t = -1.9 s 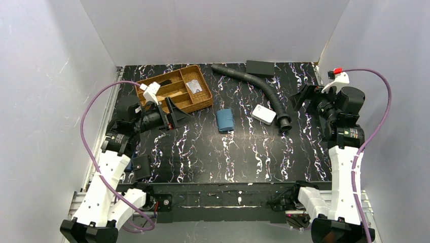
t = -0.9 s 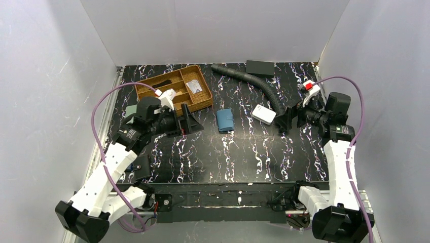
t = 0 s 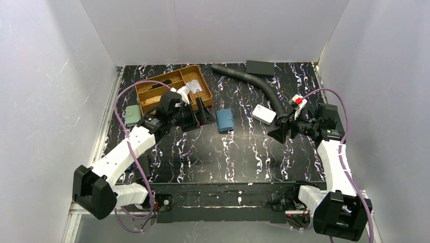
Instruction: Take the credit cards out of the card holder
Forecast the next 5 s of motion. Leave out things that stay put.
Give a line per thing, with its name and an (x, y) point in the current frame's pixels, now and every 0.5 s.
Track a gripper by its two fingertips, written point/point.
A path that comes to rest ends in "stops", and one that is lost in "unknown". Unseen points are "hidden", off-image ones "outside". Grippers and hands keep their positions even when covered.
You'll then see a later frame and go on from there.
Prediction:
blue card holder: (225, 120) (225, 120) (225, 120) (225, 120) (225, 120) (225, 120) (226, 119) (225, 122) (228, 143) (230, 148) (231, 152)
robot's left gripper: (200, 126)/(216, 120) (200, 133)/(216, 125) (201, 133)/(218, 126) (202, 134)/(217, 127) (210, 131)/(222, 124) (216, 128)/(226, 122) (220, 126)/(225, 122) (221, 130)/(222, 130) (227, 150)/(227, 150) (220, 146)/(221, 147) (222, 151)/(222, 152)
robot's right gripper: (268, 132)/(278, 122) (268, 133)/(277, 122) (267, 134)/(277, 123) (264, 136)/(273, 123) (264, 136)/(273, 123) (264, 137)/(273, 124) (265, 136)/(274, 124) (264, 138)/(273, 125) (240, 155)/(241, 139) (242, 146)/(246, 133) (238, 149)/(239, 136)

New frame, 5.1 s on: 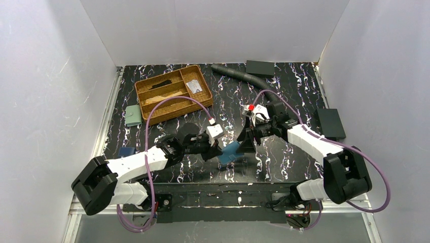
blue card holder: (231, 153) (232, 153) (232, 134) (230, 152) (229, 155) (229, 155) (230, 156) (230, 156) (232, 155) (230, 155) (225, 154)
robot's left gripper: (222, 152)/(223, 153) (220, 147)/(224, 153) (199, 138)/(213, 139) (199, 146)/(211, 142) (205, 160)/(216, 155) (213, 161)/(223, 156) (216, 159)/(224, 155) (220, 158)/(227, 154) (226, 155)/(227, 155) (224, 154)/(225, 154) (207, 156)/(215, 155)
robot's right gripper: (235, 151)/(236, 141) (234, 149)/(234, 147) (239, 131)/(240, 127) (242, 172)/(236, 154) (238, 162)/(238, 149) (231, 160)/(228, 147) (231, 159)/(230, 151) (230, 154)/(230, 153) (233, 153)/(233, 152) (245, 150)/(245, 149) (250, 149)/(250, 142)

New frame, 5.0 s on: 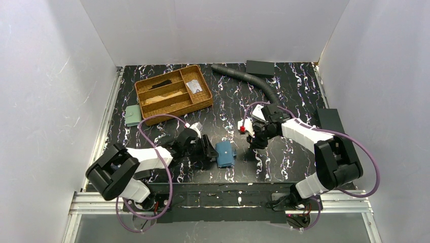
blue card holder: (225, 154) (225, 154) (225, 154) (225, 154) (226, 155) (225, 155) (223, 155) (221, 153) (219, 153) (217, 154) (214, 155)
robot's left gripper: (212, 156)/(218, 154) (202, 153)/(215, 150) (205, 158)/(223, 159) (213, 160)/(231, 163) (220, 157)/(235, 160) (223, 157)/(231, 159) (224, 157)/(225, 157) (218, 154)/(219, 154) (214, 155)/(214, 155) (200, 157)/(200, 157) (183, 165)/(194, 161)
robot's right gripper: (250, 148)/(250, 144) (245, 152)/(245, 140) (246, 142)/(250, 131) (248, 140)/(252, 130) (249, 138)/(254, 128) (250, 138)/(255, 128) (249, 138)/(254, 129) (241, 140)/(245, 133) (228, 146)/(233, 140) (227, 148)/(233, 143) (228, 148)/(232, 144)

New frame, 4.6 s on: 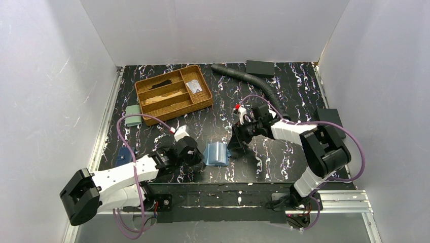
blue card holder: (217, 154) (213, 156) (214, 156) (214, 156) (213, 157) (213, 157) (212, 157) (214, 156) (221, 151) (227, 145) (223, 147)
robot's left gripper: (202, 156)/(203, 156) (186, 164)/(194, 162) (183, 156)/(200, 155) (212, 154)/(226, 155) (205, 155)/(221, 156) (208, 158)/(215, 158) (207, 158)/(207, 158) (211, 157)/(211, 157) (224, 147)/(224, 146) (220, 148)/(221, 148) (216, 148)/(219, 147)
robot's right gripper: (227, 147)/(233, 142) (228, 148)/(232, 144) (229, 147)/(233, 142) (232, 147)/(235, 142) (233, 146)/(236, 141) (233, 146)/(236, 141) (232, 148)/(235, 142) (230, 150)/(233, 144) (237, 141)/(240, 136) (234, 140)/(237, 136) (230, 142)/(233, 139)

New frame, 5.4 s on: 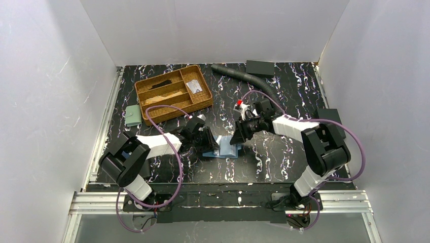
robot's left gripper: (216, 148)/(219, 147) (213, 148)/(217, 147) (206, 141)/(213, 140) (220, 145)/(226, 146) (226, 152)/(231, 154) (217, 147)/(223, 148) (212, 146)/(218, 147) (212, 149)/(214, 149) (213, 151)/(214, 151) stops
robot's right gripper: (230, 143)/(232, 141) (229, 145)/(232, 142) (226, 143)/(229, 142) (224, 142)/(227, 141) (225, 142)/(227, 141) (226, 142)/(228, 141) (228, 140)/(231, 139) (228, 142)/(231, 141) (225, 141)/(228, 141) (221, 143)/(223, 143) (221, 149)/(223, 148)

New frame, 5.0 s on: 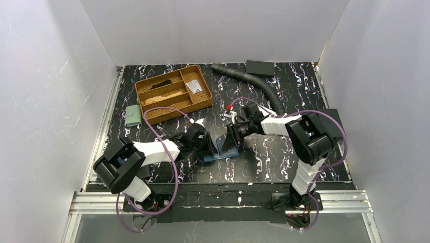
robot's left gripper: (215, 152)/(218, 152) (215, 153)/(217, 152) (210, 152)/(216, 150) (207, 152)/(217, 148) (207, 154)/(211, 152) (206, 150)/(208, 149) (204, 142)/(210, 141) (216, 144)/(220, 142) (216, 147)/(220, 145) (216, 147)/(220, 145) (216, 145)/(221, 141)
robot's right gripper: (222, 150)/(223, 149) (221, 151)/(223, 150) (221, 151)/(222, 150) (220, 150)/(221, 149) (220, 149)/(220, 149) (224, 143)/(224, 143) (225, 143)/(225, 143) (225, 143)/(225, 143) (225, 144)/(226, 142) (227, 142)/(228, 141) (229, 140)/(229, 140)

